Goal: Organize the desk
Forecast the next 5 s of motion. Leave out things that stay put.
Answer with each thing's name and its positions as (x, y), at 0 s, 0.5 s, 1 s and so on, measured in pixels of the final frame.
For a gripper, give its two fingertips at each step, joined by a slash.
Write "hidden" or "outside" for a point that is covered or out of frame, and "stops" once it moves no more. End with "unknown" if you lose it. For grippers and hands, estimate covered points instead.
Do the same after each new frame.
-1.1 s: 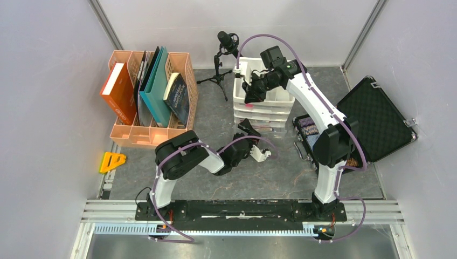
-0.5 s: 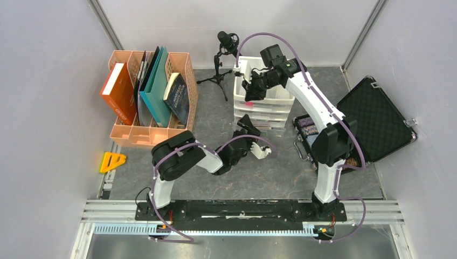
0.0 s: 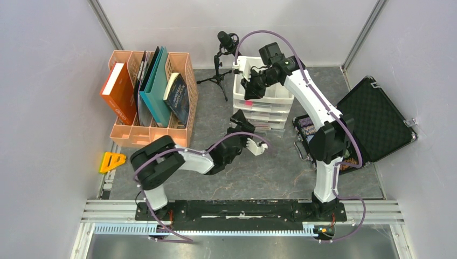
robot's left gripper: (241, 110)/(240, 124) (225, 112)/(230, 129) (203, 116)/(213, 135) (192, 112)/(205, 128) (192, 113)/(205, 130) (191, 113)/(204, 130) (191, 113)/(204, 130) (191, 112)/(204, 129) (189, 114)/(204, 130) (175, 123)/(194, 135) (157, 126)/(179, 133)
robot's right gripper: (245, 98)/(245, 96) (246, 98)/(251, 84) (258, 100)/(264, 81) (269, 159)/(269, 144) (270, 155)/(271, 144) (274, 142)/(276, 131) (274, 135)/(277, 125) (278, 133)/(281, 123) (277, 134)/(284, 119) (285, 130)/(299, 114) (294, 140)/(311, 127)

